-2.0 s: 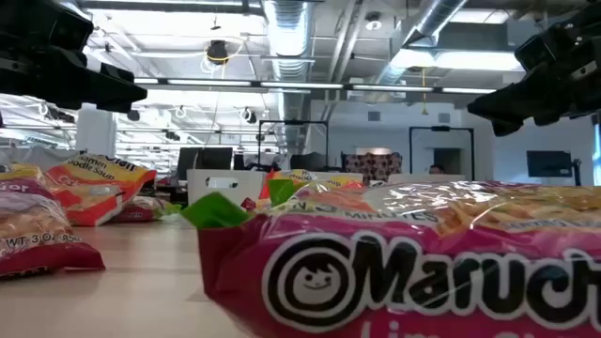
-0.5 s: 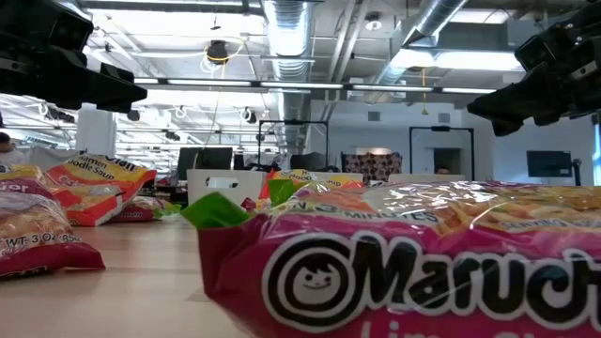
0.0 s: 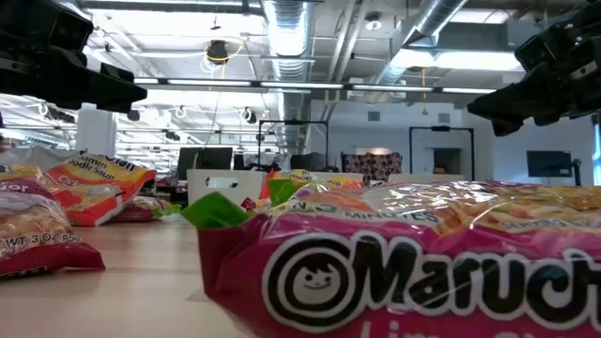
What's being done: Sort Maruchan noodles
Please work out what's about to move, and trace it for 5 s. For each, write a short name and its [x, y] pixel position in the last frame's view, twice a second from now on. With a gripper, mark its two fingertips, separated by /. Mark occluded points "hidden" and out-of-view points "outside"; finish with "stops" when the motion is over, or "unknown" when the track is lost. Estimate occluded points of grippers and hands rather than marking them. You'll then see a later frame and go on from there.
robot's left gripper: [143, 95]/[128, 92] [143, 94]/[128, 92] [144, 95]/[129, 91] [146, 95]/[133, 88] [152, 101]/[144, 90] [165, 63]/[160, 55] [165, 65]/[160, 58] [164, 79]/[160, 72] [164, 82]/[160, 74] [164, 86]/[159, 78] [162, 94]/[158, 86]
robot's right gripper: [475, 109]/[467, 114] [473, 110]/[465, 115] [472, 109]/[465, 114] [465, 83]/[459, 90] [470, 26]/[461, 37] outside outside [363, 54]/[359, 66] [335, 113]/[330, 122] [317, 150]/[312, 157] [298, 169]/[294, 176]

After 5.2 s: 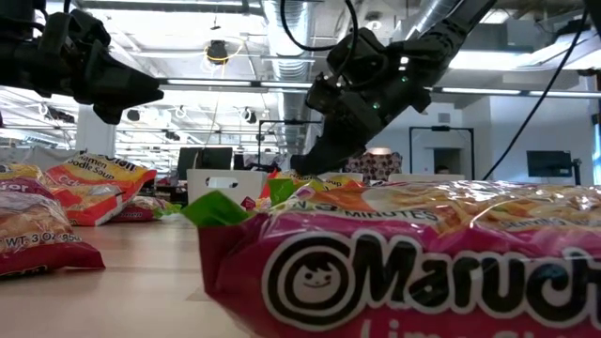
orange ramen packet: [313, 193] [313, 193] [316, 195] [316, 190] [317, 155] [344, 112] [373, 139] [402, 166] [397, 174] [399, 177] [400, 183]
robot's right gripper: [298, 169]/[296, 176] [308, 182]/[308, 190] [312, 191]/[313, 196] [311, 189]/[311, 189] [296, 140]/[296, 140] [336, 90]/[336, 90] [387, 109]/[387, 108] [395, 156]/[395, 156] [383, 161]/[383, 161] [392, 164]/[393, 163] [392, 164]/[392, 163]

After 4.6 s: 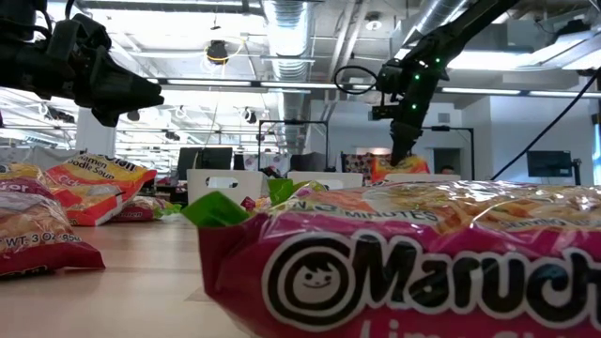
robot's left gripper: [163, 99]/[160, 92] [163, 99]/[160, 92] [163, 100]/[159, 93] [163, 92]/[160, 85] outside outside outside [151, 35]/[144, 6] [98, 76]/[94, 41] [3, 103]/outside outside
robot's right gripper: [392, 164]/[392, 163] [392, 165]/[392, 163] [392, 165]/[393, 161] [388, 143]/[388, 138] [376, 101]/[379, 98] [367, 78]/[370, 76] [360, 65]/[363, 65] [365, 56]/[369, 61] [369, 71]/[373, 77] [358, 97]/[363, 102] [361, 93]/[364, 99]

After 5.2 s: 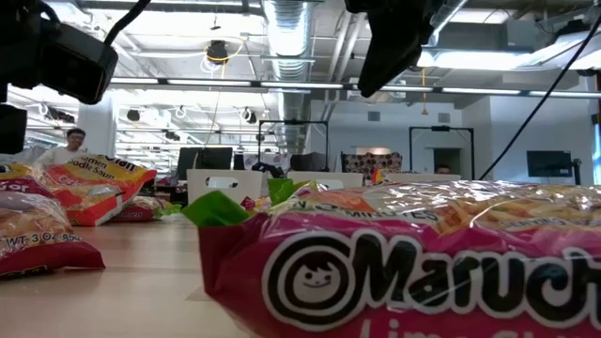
dark red ramen packet: [21, 225] [23, 227] [27, 230] [36, 214] [70, 159] [129, 125] [190, 108] [228, 119] [263, 93] [284, 71] [281, 73]
robot's left gripper: outside outside outside outside [40, 81]/[40, 81] [136, 44]/[136, 44] [190, 72]/[190, 72] [221, 89]/[221, 88] [250, 67]/[250, 67] [268, 47]/[268, 47] [271, 51]/[271, 51]
robot's right gripper: [360, 92]/[364, 99] [360, 93]/[364, 99] [361, 93]/[365, 99] [360, 93]/[364, 99] [356, 99]/[361, 104] [357, 100]/[361, 107] [334, 75]/[334, 90] [309, 50]/[305, 69] [295, 43]/[294, 63] [294, 39]/[293, 61] [287, 56]/[287, 63]

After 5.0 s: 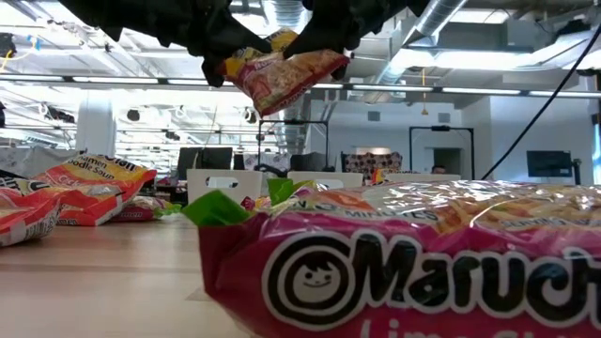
dark red ramen packet: [281, 73] [284, 80] [312, 101] [340, 122] [325, 148] [317, 163] [315, 170] [315, 176] [316, 182] [317, 187] [317, 187]
robot's left gripper: [271, 51]/[271, 51] [275, 49]/[275, 41] [252, 28]/[252, 18] [246, 40]/[245, 32] [244, 46]/[245, 39] [242, 52]/[243, 45] [242, 52]/[243, 45] [239, 59]/[239, 52] [238, 60]/[239, 53] [235, 65]/[236, 58] [235, 68]/[234, 59]
robot's right gripper: [287, 56]/[287, 63] [291, 71]/[291, 75] [321, 76]/[322, 78] [338, 115]/[339, 117] [322, 146]/[324, 148] [316, 161]/[318, 163] [315, 163]/[321, 166] [321, 162]/[329, 165] [324, 167]/[333, 170] [329, 158]/[338, 161] [330, 124]/[337, 130]

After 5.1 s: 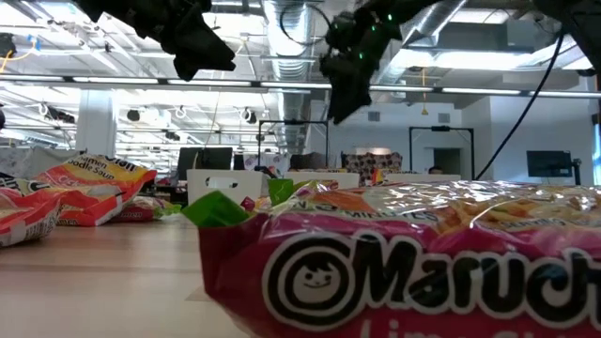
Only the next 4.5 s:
robot's left gripper: [234, 67]/[234, 58] [224, 69]/[222, 56] [227, 55]/[221, 40] [248, 53]/[240, 19] [247, 42]/outside [274, 61]/outside [308, 116]/[307, 55] [314, 127]/[318, 75] [310, 164]/[316, 121] [331, 242]/[345, 209]
robot's right gripper: [328, 115]/[334, 121] [353, 93]/[357, 102] [375, 15]/[380, 33] outside outside outside outside outside outside outside

